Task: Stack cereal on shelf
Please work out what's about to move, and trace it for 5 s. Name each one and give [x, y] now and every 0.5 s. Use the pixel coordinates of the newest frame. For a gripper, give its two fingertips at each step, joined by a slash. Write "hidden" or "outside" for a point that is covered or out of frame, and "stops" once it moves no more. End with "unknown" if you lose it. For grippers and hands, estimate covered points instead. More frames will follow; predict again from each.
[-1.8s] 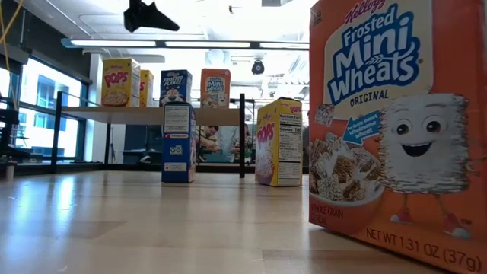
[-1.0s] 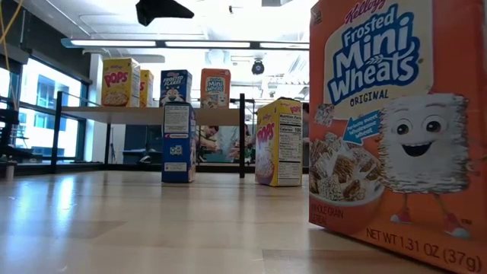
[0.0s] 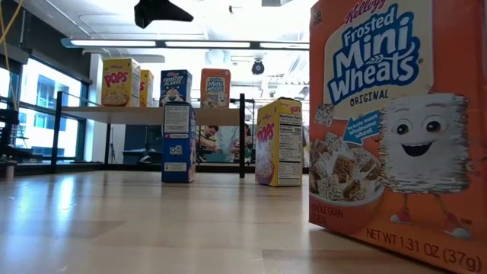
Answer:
robot's right gripper: outside/[382, 4] outside/[406, 6] outside outside outside outside outside outside outside outside outside/[407, 10]

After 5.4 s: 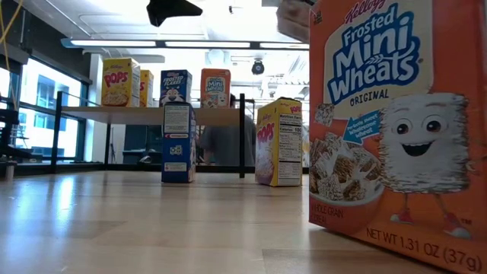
blue Frosted Flakes box: [303, 15] [272, 14] [241, 12] [213, 9] [199, 4] [200, 5] [200, 5] [200, 4] [200, 4] [201, 4] [204, 5]
robot's left gripper: [202, 13]/outside [200, 6]/outside [193, 13]/outside [193, 12]/outside [199, 12]/outside [198, 13]/outside [198, 8]/outside [201, 1]/outside outside outside outside
robot's right gripper: outside outside [279, 0]/[281, 15] outside outside outside outside outside outside outside outside

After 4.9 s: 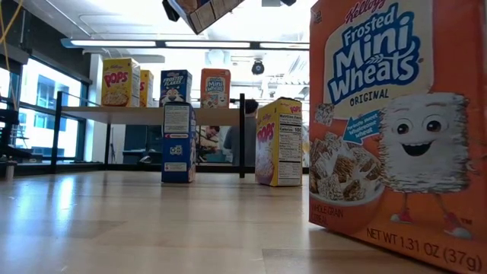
blue Frosted Flakes box: [204, 5] [204, 5] [204, 5] [205, 5] [205, 5] [205, 5] [206, 6] [202, 14] [198, 24] [181, 33] [176, 41]
robot's left gripper: outside outside outside outside outside outside outside [217, 2]/outside [201, 25]/[203, 12] [179, 30]/[182, 19] [172, 41]/[177, 32]
robot's right gripper: outside outside outside/[239, 1] outside outside outside outside/[372, 24] [415, 20]/[385, 47] [417, 36]/[387, 62] [418, 47]/[388, 72] [418, 48]/[388, 73]

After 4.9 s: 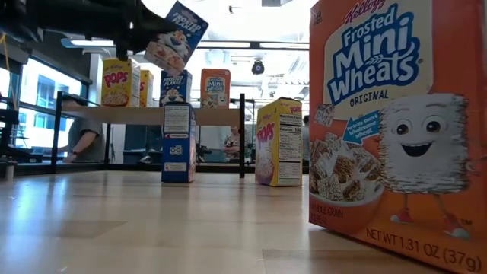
blue Frosted Flakes box: [177, 38] [174, 53] [177, 63] [180, 73] [180, 77] [177, 78] [166, 78] stops
robot's left gripper: [173, 38]/[177, 28] [170, 49]/[177, 43] [177, 64]/[184, 60] [179, 71]/[186, 67] [177, 76]/[184, 72] [176, 77]/[183, 73] [170, 76]/[179, 71] [165, 57]/[173, 52] [157, 30]/[164, 22] [161, 8]/outside [166, 42]/[172, 37]

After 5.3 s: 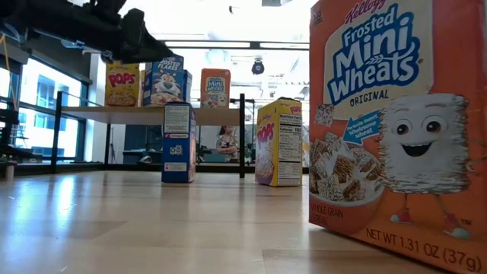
robot's left gripper: [164, 57]/[173, 53] [160, 67]/[172, 64] [161, 69]/[172, 65] [161, 81]/[174, 78] [161, 86]/[174, 84] [164, 87]/[177, 84] [166, 88]/[179, 84] [166, 87]/[180, 83] [168, 84]/[181, 78] [146, 50]/[157, 45] [115, 47]/[131, 47]

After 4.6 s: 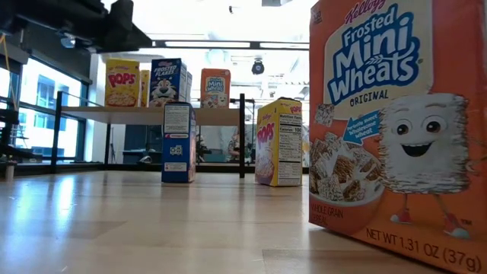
robot's left gripper: [141, 48]/[153, 43] [116, 46]/[131, 46] [114, 50]/[130, 50] [110, 54]/[127, 56] [106, 56]/[124, 59] [102, 58]/[121, 62] [105, 62]/[123, 66] [105, 61]/[123, 66] [100, 60]/[118, 66] [100, 59]/[118, 66] [103, 54]/[121, 59]

